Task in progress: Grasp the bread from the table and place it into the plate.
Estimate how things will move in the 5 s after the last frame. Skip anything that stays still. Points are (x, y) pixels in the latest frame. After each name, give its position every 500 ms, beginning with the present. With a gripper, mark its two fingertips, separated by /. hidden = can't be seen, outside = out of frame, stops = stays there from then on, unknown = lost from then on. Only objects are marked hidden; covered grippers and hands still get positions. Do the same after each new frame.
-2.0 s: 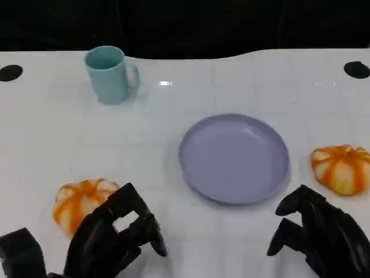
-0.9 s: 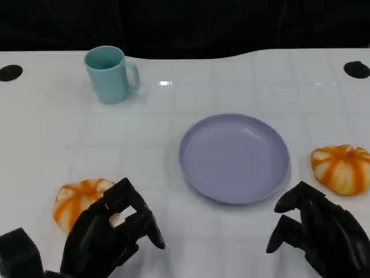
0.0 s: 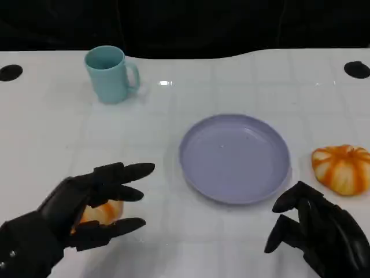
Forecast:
round orange-striped bread: (88, 208) (88, 208) (88, 208) (88, 208) (88, 208) (92, 207) (94, 201) (96, 193) hidden (94, 195) (94, 195)
left gripper: (145, 222)/(154, 166) (116, 233)/(137, 163) (97, 235)/(124, 163) (96, 232)/(122, 168) (95, 229)/(119, 173) (97, 222)/(120, 177) (108, 210)/(117, 181) (122, 188)/(122, 175) (136, 158)/(136, 153) (146, 145)/(147, 141) (121, 181)/(138, 154)

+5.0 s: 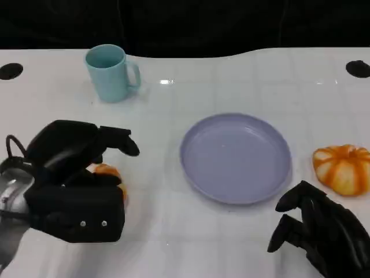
round orange-striped bread: (94, 195) (94, 195) (92, 194) (94, 193) (96, 183) (97, 174) (101, 162) (124, 140) (149, 127) (176, 124) (203, 127)
left gripper: (121, 181)/(138, 154) (97, 197)/(133, 135) (92, 226)/(125, 169) (94, 224)/(125, 168) (103, 209)/(126, 163) (113, 193)/(128, 159) (124, 179)/(132, 151) (145, 157)/(154, 130) (168, 144)/(179, 118) (194, 141)/(207, 118) (219, 146)/(235, 123)

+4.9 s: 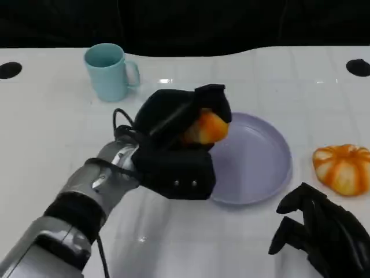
round orange-striped bread: (198, 126) (224, 131) (231, 150) (235, 172) stops
left gripper: (214, 144)/(230, 122) (238, 152)/(257, 129) (237, 156)/(259, 122) (238, 162)/(259, 115) (244, 157)/(258, 99) (230, 142)/(240, 92) (203, 166)/(214, 123) (179, 208)/(178, 177) (166, 234)/(158, 209) (160, 246)/(152, 221) (156, 253)/(147, 229)

